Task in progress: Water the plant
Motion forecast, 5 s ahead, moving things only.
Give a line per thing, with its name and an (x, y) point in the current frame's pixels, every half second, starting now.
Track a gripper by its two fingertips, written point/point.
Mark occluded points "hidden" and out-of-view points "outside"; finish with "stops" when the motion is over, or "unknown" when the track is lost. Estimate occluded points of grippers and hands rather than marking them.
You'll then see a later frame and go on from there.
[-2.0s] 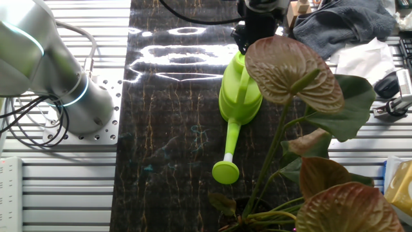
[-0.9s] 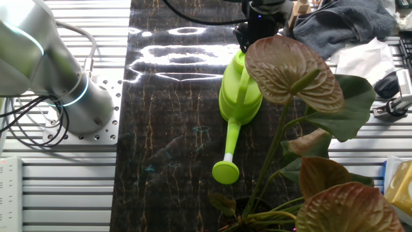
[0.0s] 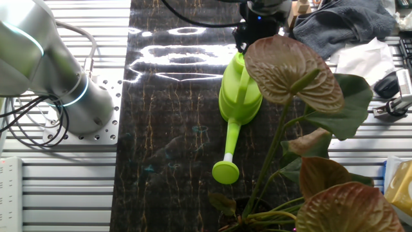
black robot gripper: (245, 55)/(269, 57) (244, 57)/(269, 60) (242, 63)/(266, 65) (238, 66)/(263, 69) (237, 68)/(262, 71) (236, 69)/(261, 72) (235, 71)/(260, 73) (235, 74)/(261, 77) (235, 75)/(261, 77) (236, 75)/(259, 77) (240, 74)/(252, 76)

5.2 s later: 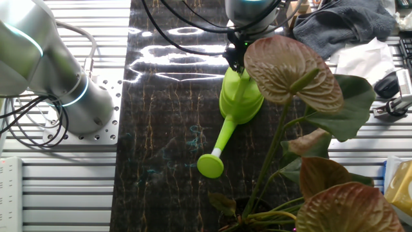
green watering can: (238, 101) (237, 100) (239, 95) (241, 90) (244, 82) (243, 80) (242, 79) (240, 78) (240, 78) (242, 79) (246, 81)
black robot gripper: (241, 74)/(250, 76) (241, 72)/(249, 74) (244, 65)/(252, 67) (247, 59)/(256, 61) (250, 51)/(258, 53) stops

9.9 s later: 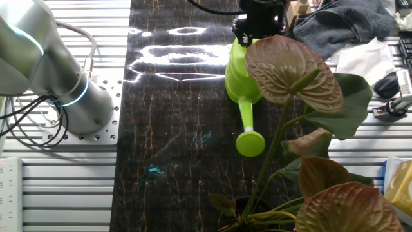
green watering can: (245, 81) (246, 81) (246, 81) (246, 81) (247, 81) (248, 81) (249, 81) (250, 82) (252, 88) (254, 91) (254, 95)
black robot gripper: (248, 50)/(256, 50) (248, 50)/(256, 50) (248, 50)/(257, 51) (249, 51)/(257, 51) (249, 51)/(257, 52) (249, 51)/(257, 52) (248, 52)/(257, 52) (249, 53)/(257, 53) (251, 57)/(260, 57) (253, 61)/(261, 61) (253, 65)/(261, 65)

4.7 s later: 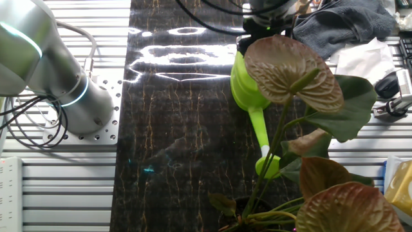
green watering can: (254, 93) (254, 96) (253, 99) (252, 101) (252, 106) stops
black robot gripper: (253, 63)/(261, 63) (253, 66)/(261, 66) (252, 70)/(260, 70) (252, 73)/(260, 73) (252, 78)/(260, 79) (252, 80)/(261, 80) stops

